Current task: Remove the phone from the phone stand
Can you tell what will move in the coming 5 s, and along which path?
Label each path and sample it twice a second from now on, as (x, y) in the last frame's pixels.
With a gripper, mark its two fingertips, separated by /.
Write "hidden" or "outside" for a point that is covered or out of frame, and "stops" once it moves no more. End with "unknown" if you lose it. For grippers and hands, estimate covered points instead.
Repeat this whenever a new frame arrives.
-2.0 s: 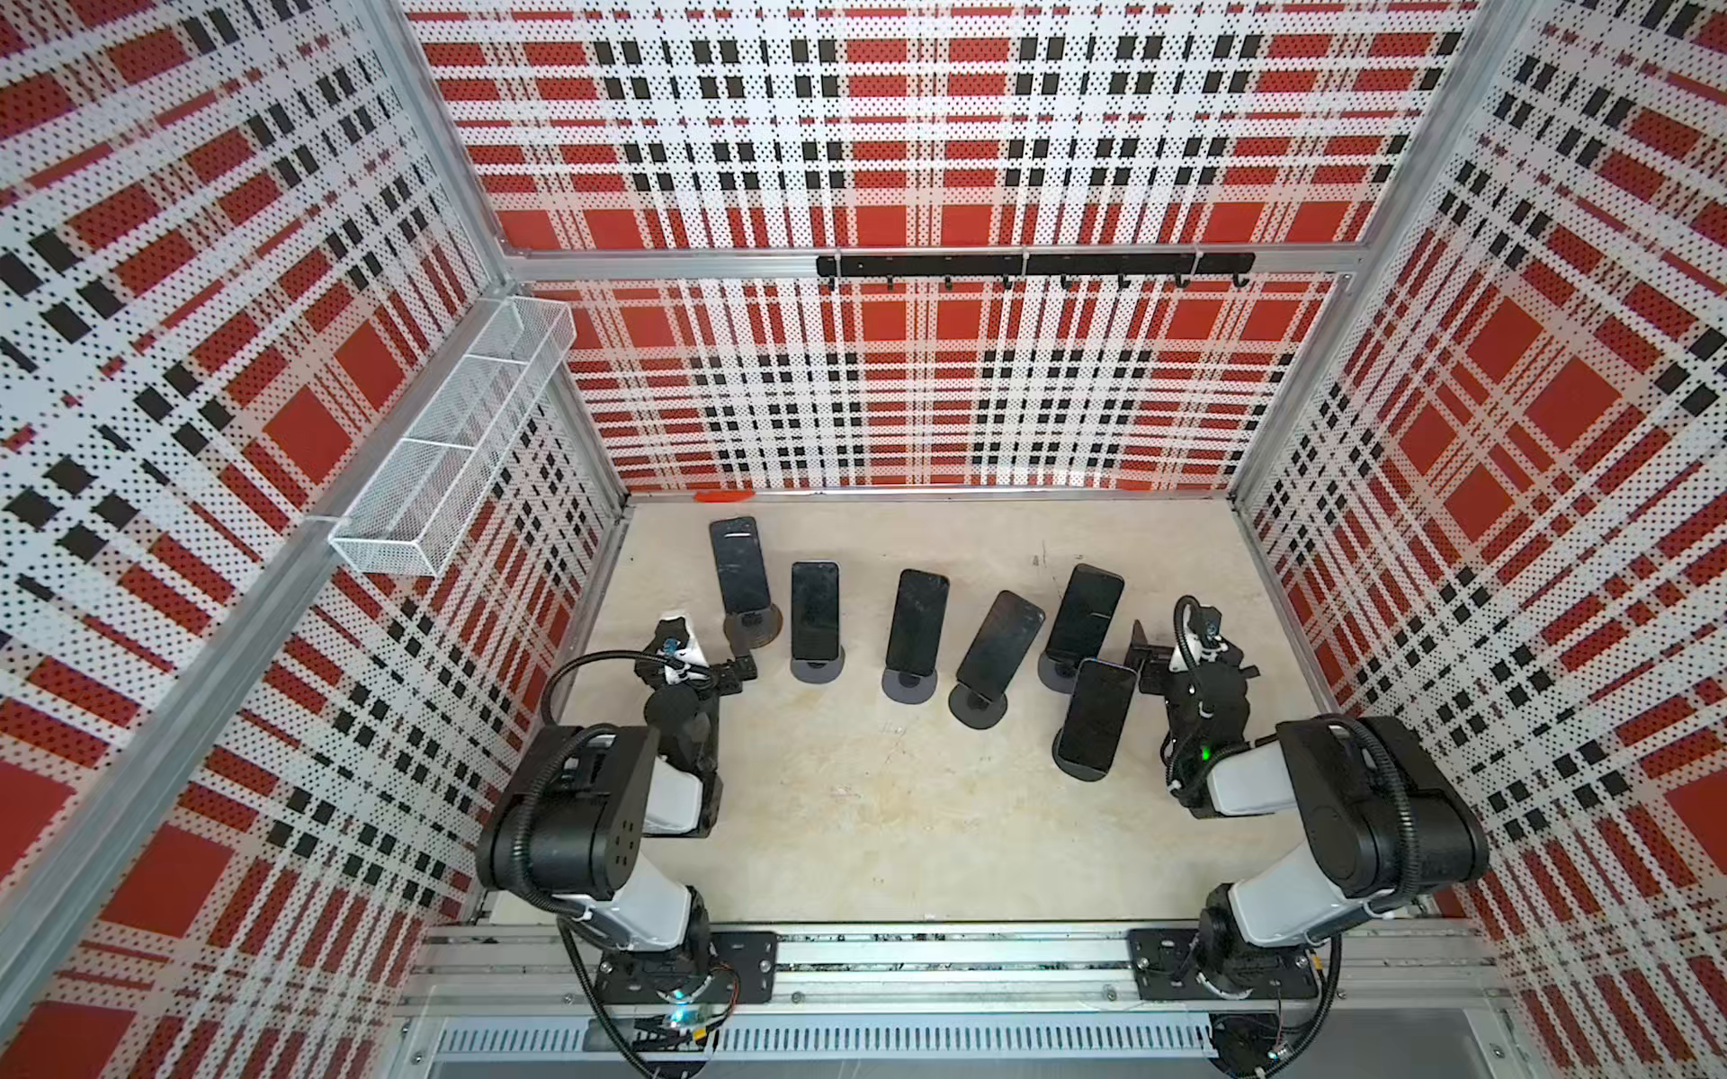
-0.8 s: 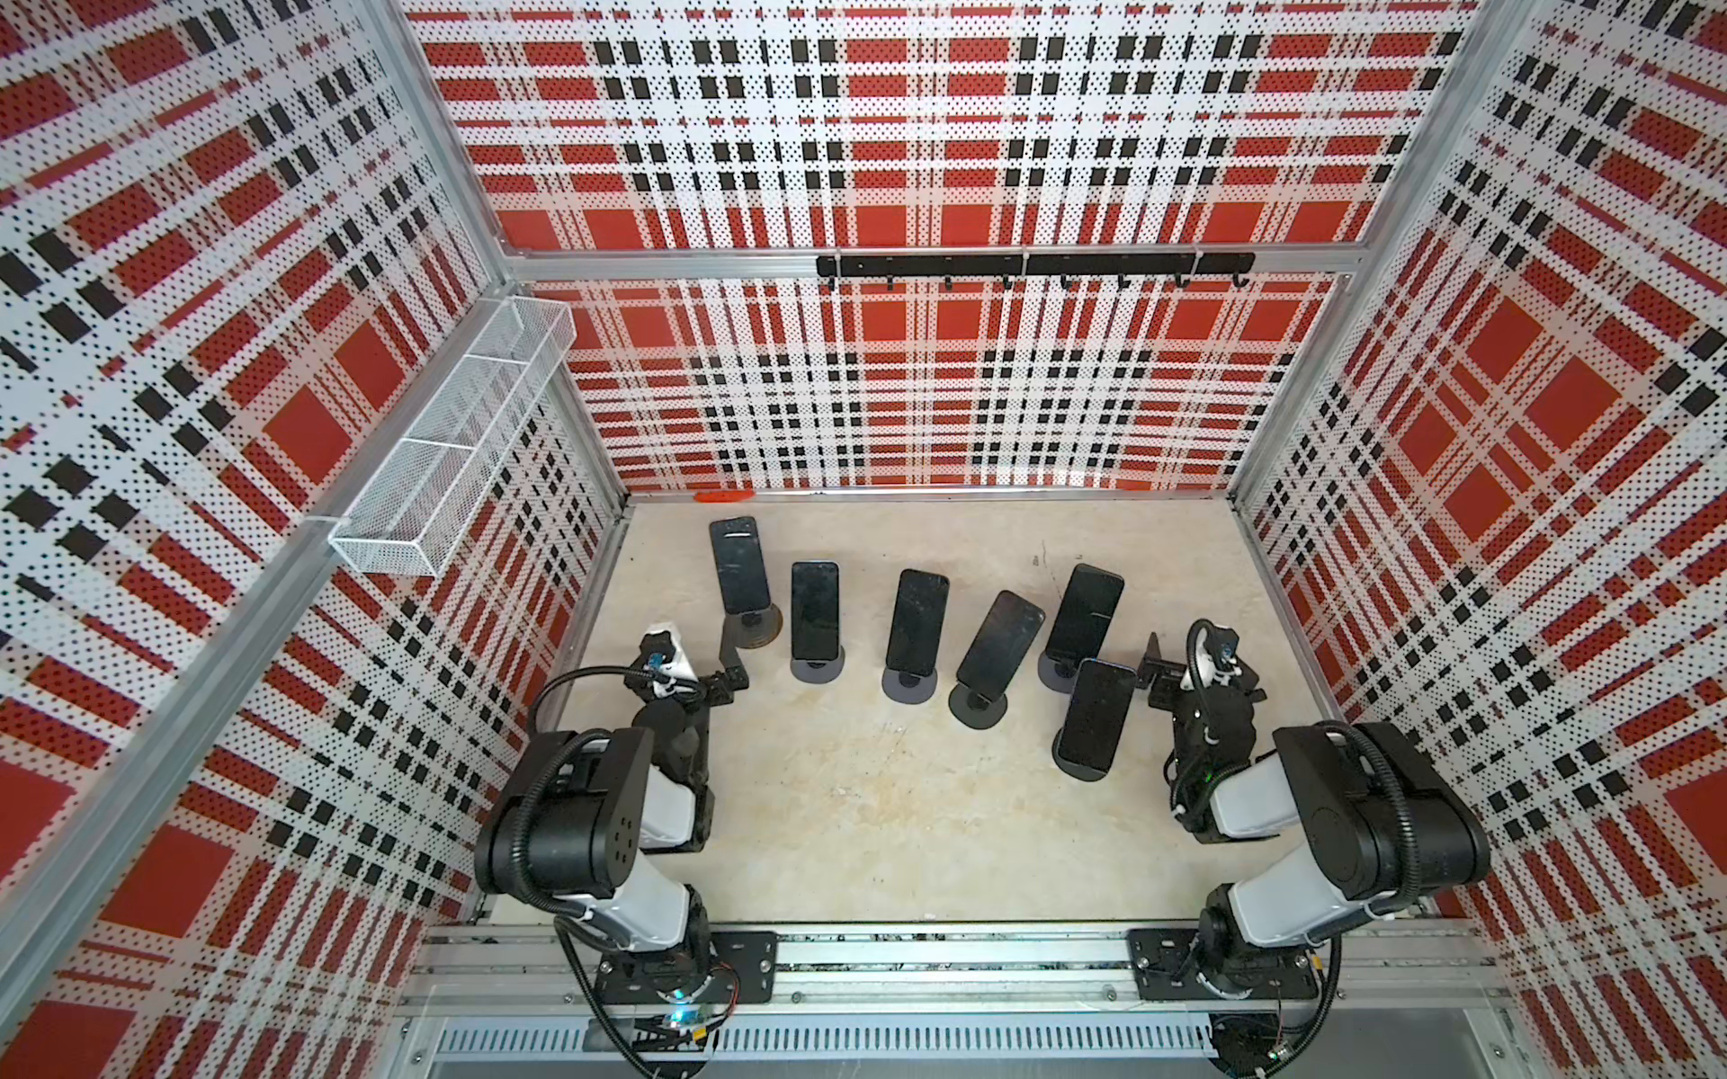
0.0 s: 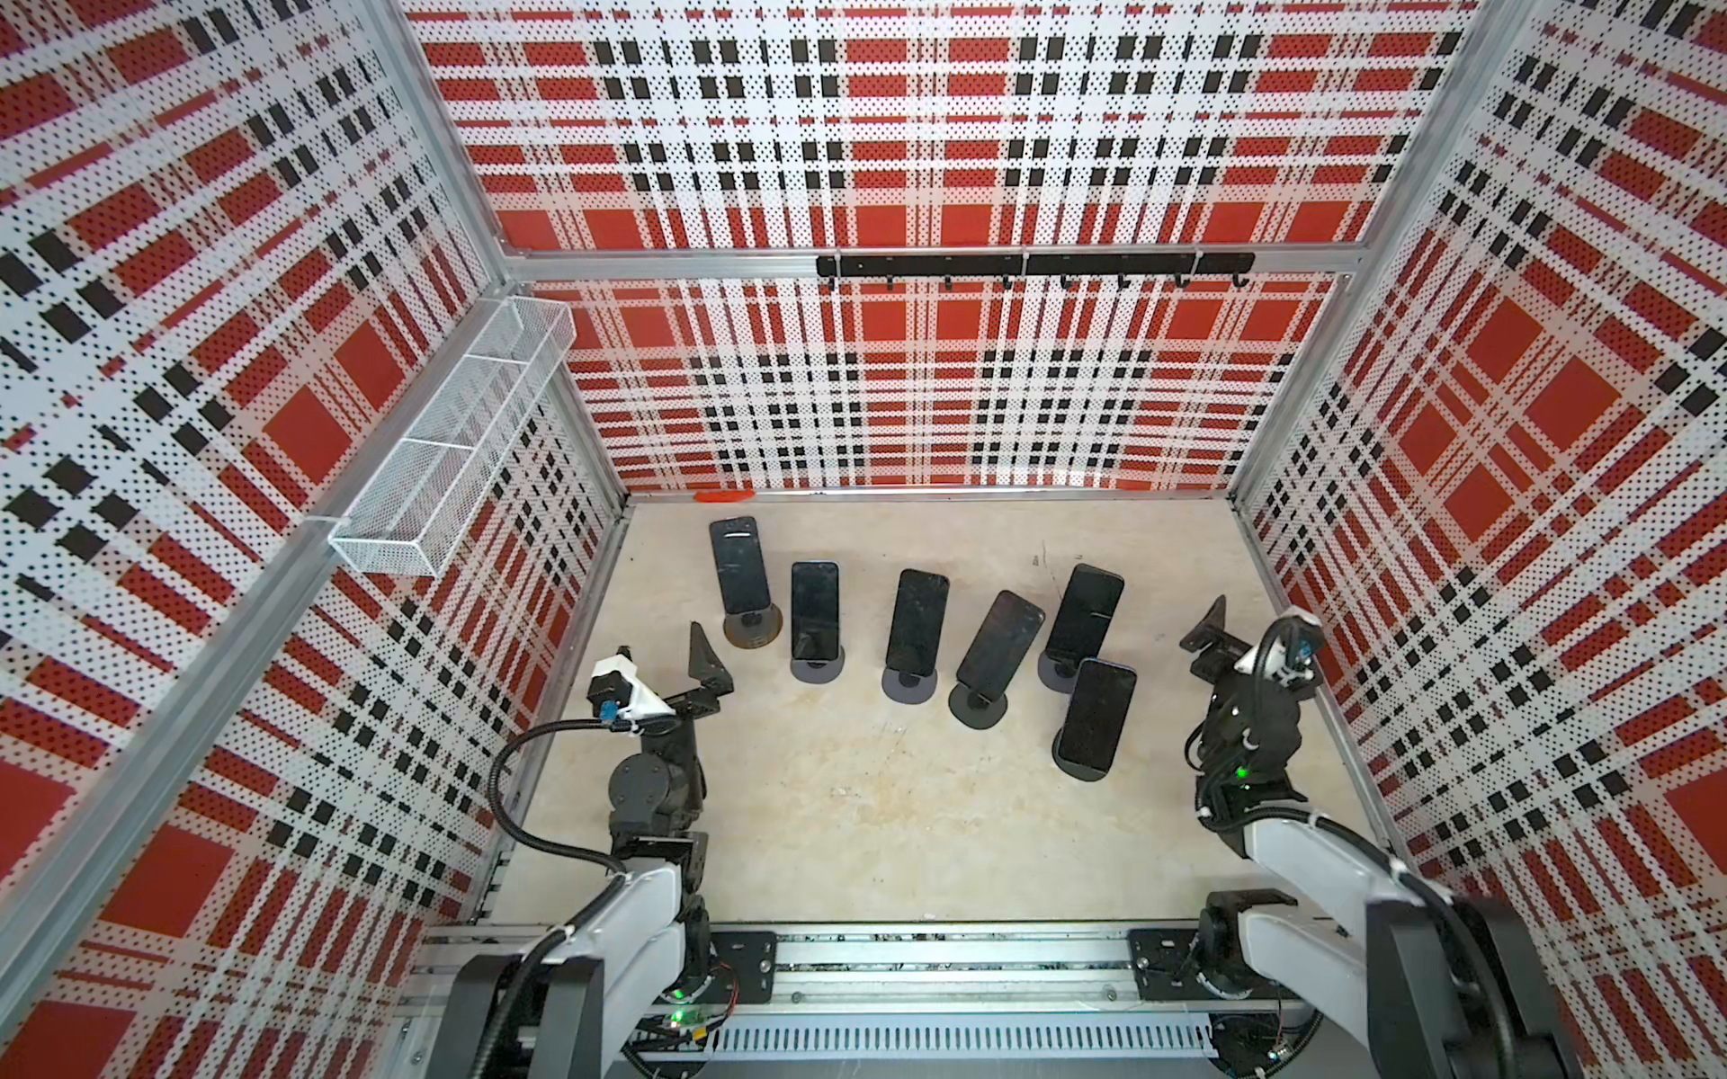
robot's left gripper: (628, 648)/(698, 626) (733, 653)/(804, 646) (798, 645)/(871, 647) (765, 647)/(832, 632) (769, 657)/(840, 644) stops
robot's right gripper: (1218, 599)/(1290, 635) (1164, 599)/(1227, 630) (1172, 602)/(1244, 642) (1088, 649)/(1160, 678) (1069, 679)/(1144, 704) (1067, 679)/(1138, 700) (1069, 671)/(1132, 690) stops

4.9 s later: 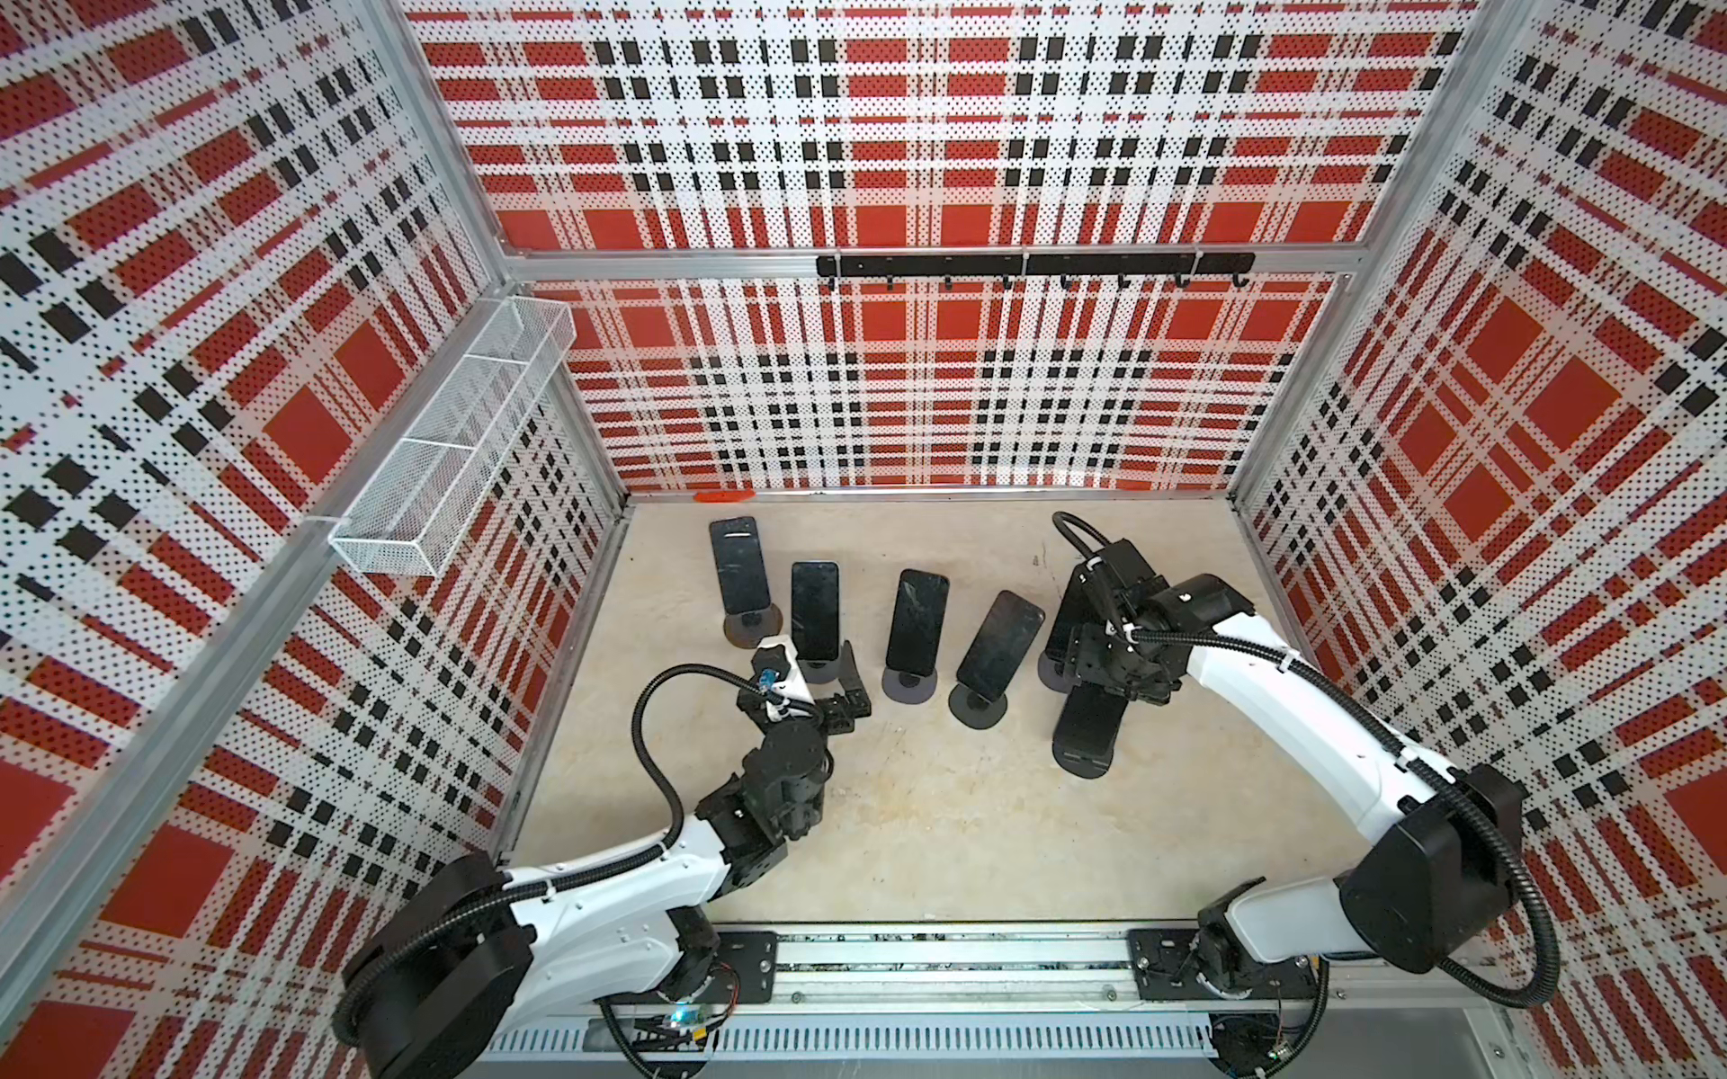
black smartphone: (1096, 704) (1061, 704) (1006, 732) (937, 779) (891, 821) (881, 845) stops
robot's left gripper: (776, 657)/(848, 646) (778, 657)/(850, 647) (732, 649)/(802, 628) (682, 666)/(747, 632) (674, 677)/(736, 640) stops
robot's right gripper: (1073, 671)/(1129, 685) (1051, 678)/(1108, 688) (961, 700)/(1016, 695) (883, 758)/(934, 741) (847, 802)/(898, 782) (843, 821)/(895, 804) (841, 827)/(893, 813) (841, 825)/(894, 813) stops

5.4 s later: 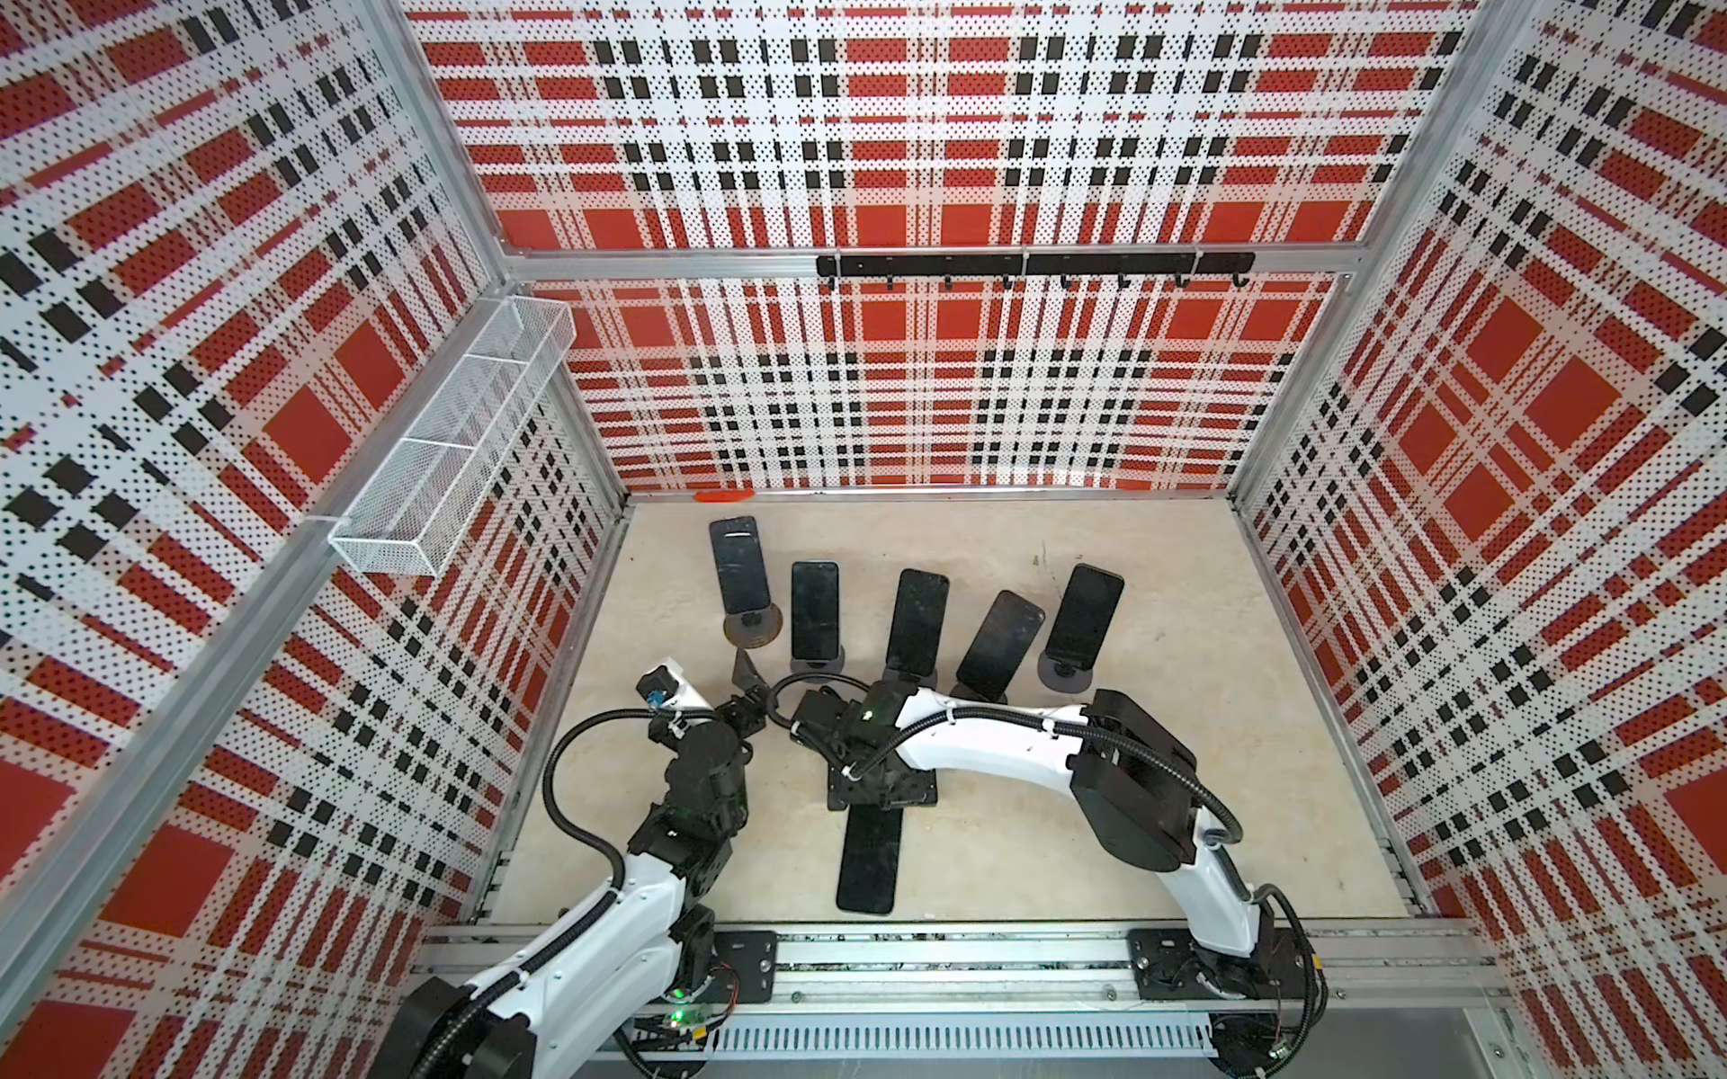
dark grey phone stand: hidden (1087, 739) (1087, 739) (1087, 739) (1087, 739) (1087, 739) (1087, 739) (1090, 742) (1104, 726) (1192, 664) (1190, 588)
robot's left gripper: (681, 686)/(742, 653) (708, 680)/(773, 654) (780, 662)/(853, 656) (806, 659)/(881, 660) (802, 660)/(876, 661) (795, 660)/(870, 660) stops
robot's right gripper: (850, 795)/(914, 794) (898, 701)/(969, 708) (1066, 656)/(1138, 685) (1102, 695)/(1179, 726) (1072, 702)/(1146, 724) (1063, 725)/(1135, 742) (1071, 723)/(1125, 736) (1079, 726)/(1122, 738) (1095, 710)/(1138, 724) (1189, 655)/(1231, 680) (1187, 570)/(1226, 590)

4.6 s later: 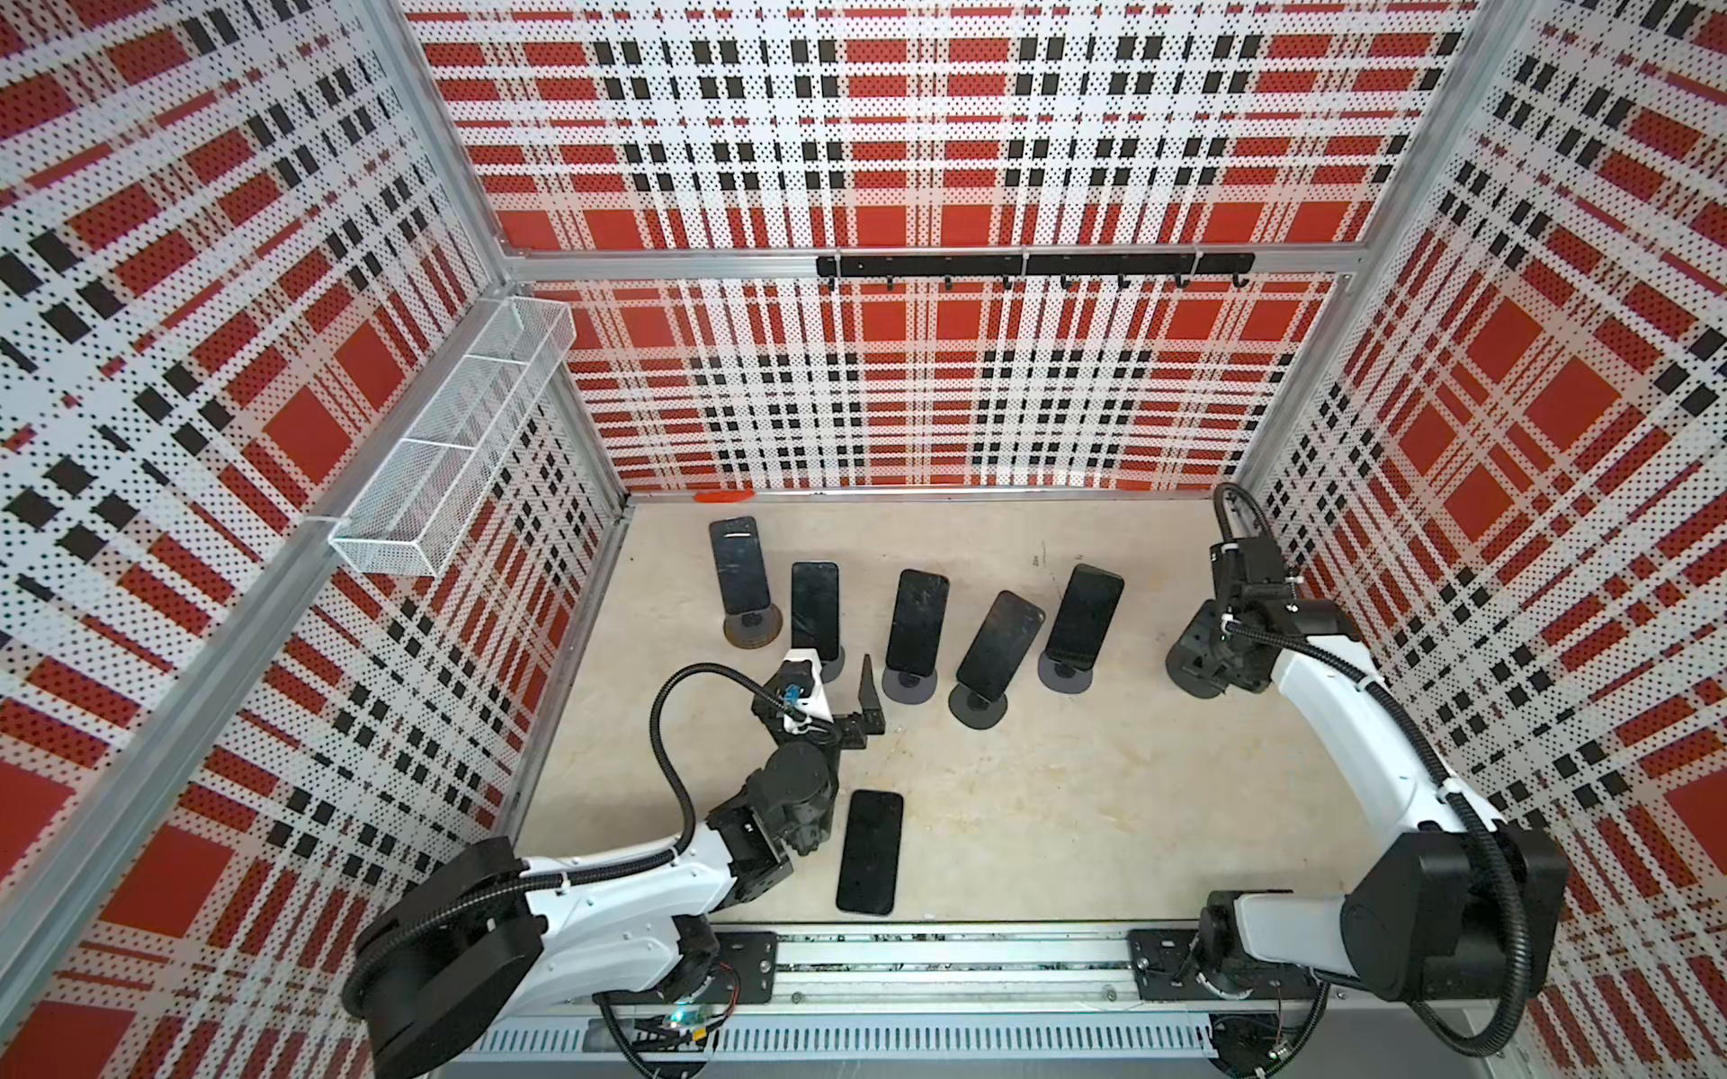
dark grey phone stand: (1204, 655) (1186, 584) (1160, 561) (1141, 558) (1138, 552) (1136, 548) (1136, 548) (1136, 548) (1136, 548) hidden hidden
robot's right gripper: (1199, 638)/(1242, 663) (1182, 565)/(1220, 583) (1156, 545)/(1191, 558) (1135, 543)/(1171, 553) (1131, 532)/(1166, 542) (1121, 532)/(1168, 544) (1125, 514)/(1184, 531) (1134, 517)/(1196, 544) (1094, 537)/(1159, 568) (1071, 561)/(1136, 588) (1067, 571)/(1132, 596)

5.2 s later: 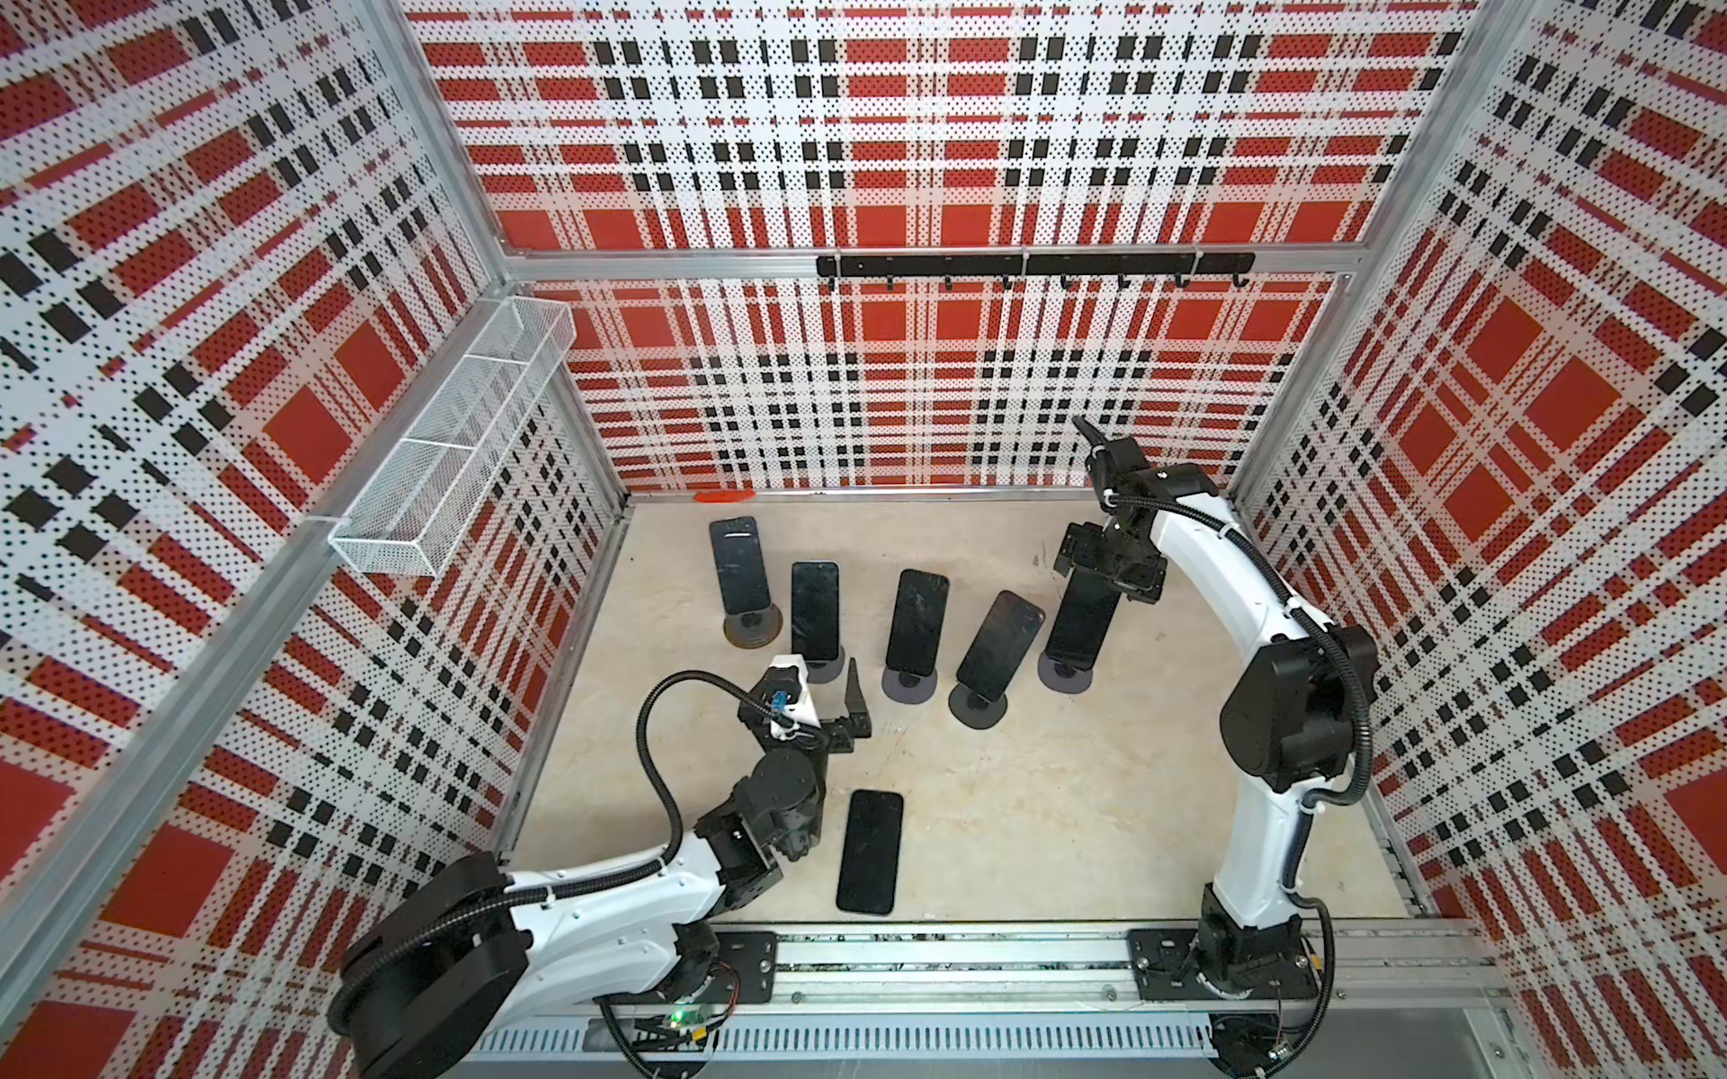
black smartphone: (1085, 615) (1085, 615) (1085, 615) (1084, 616) (1082, 618) (1084, 615) (1089, 606) (1089, 630) (1090, 675) (1080, 749) (1010, 797)
robot's right gripper: (1067, 571)/(1128, 594) (1066, 576)/(1120, 595) (1067, 579)/(1120, 597) (1066, 580)/(1118, 597) (1065, 585)/(1114, 601) (1063, 586)/(1112, 600) (1070, 575)/(1119, 590) (1071, 575)/(1123, 590) (1067, 639)/(1123, 651) (1055, 728)/(1111, 737) (976, 777)/(1029, 776)

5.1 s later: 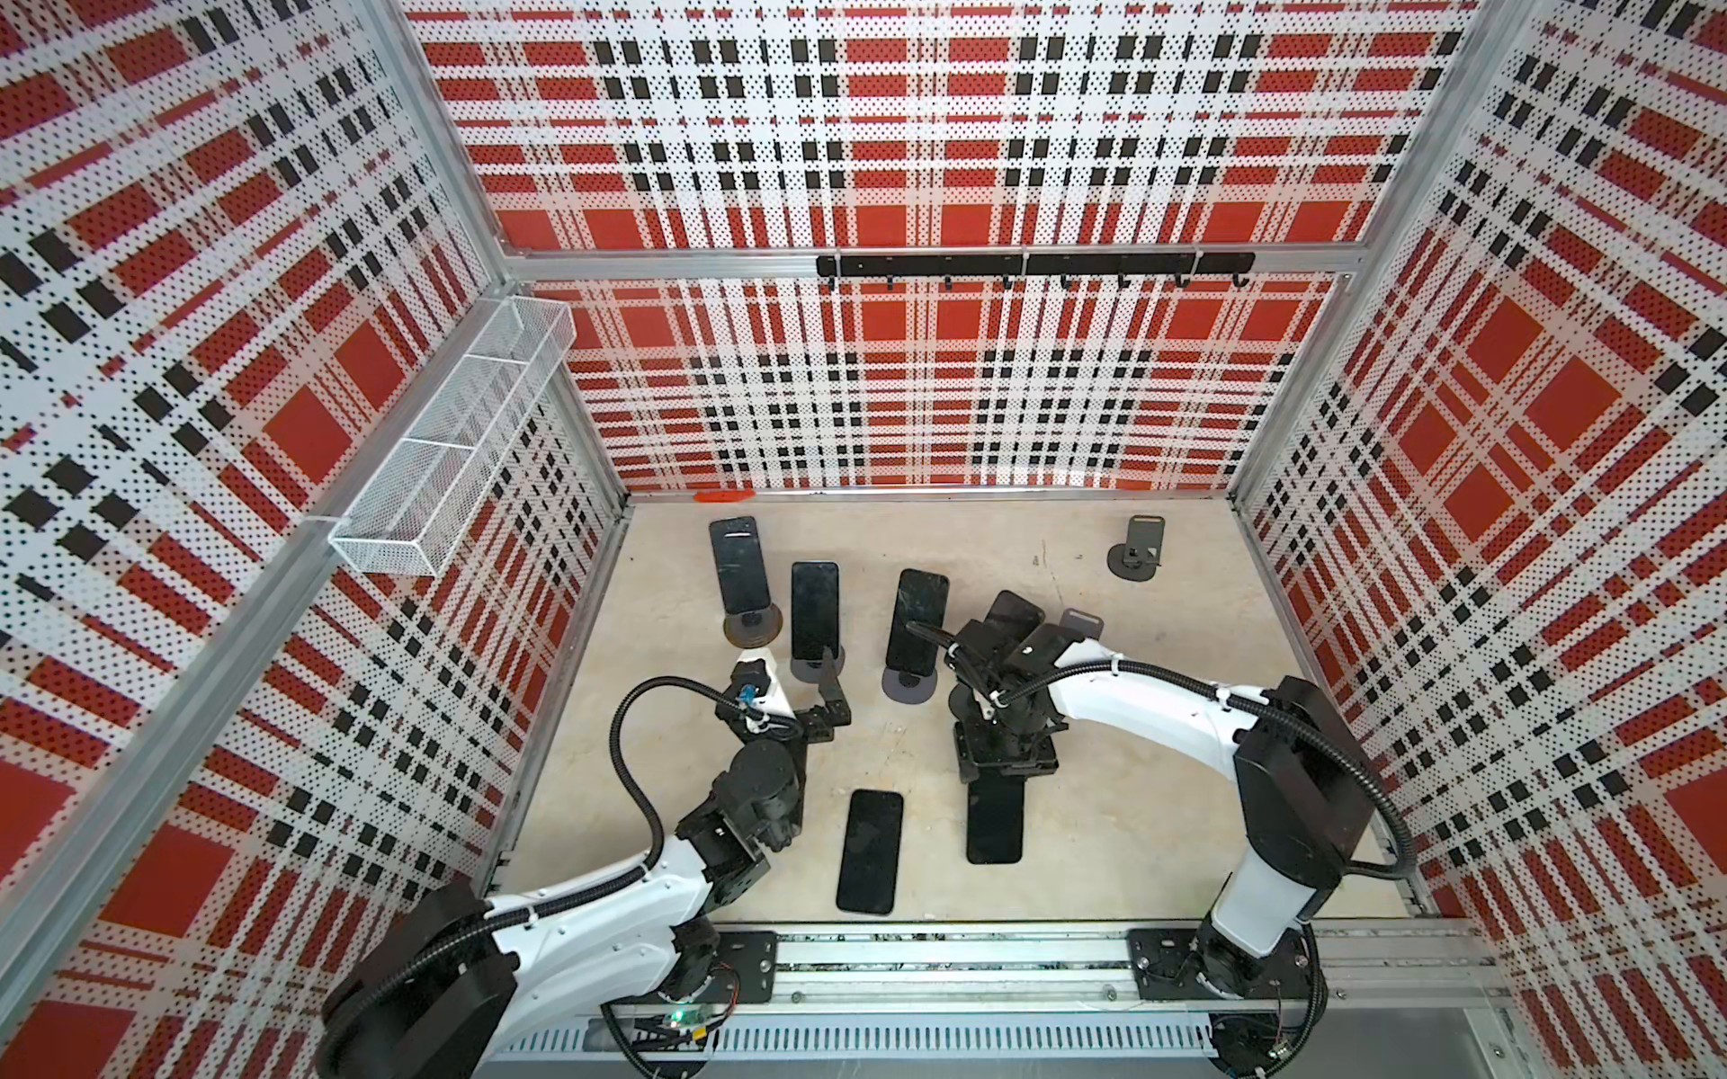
black smartphone: (996, 807) (969, 837) (955, 857) stops
robot's right gripper: (963, 779)/(1016, 777) (933, 818)/(987, 815) (926, 822)/(979, 825) stops

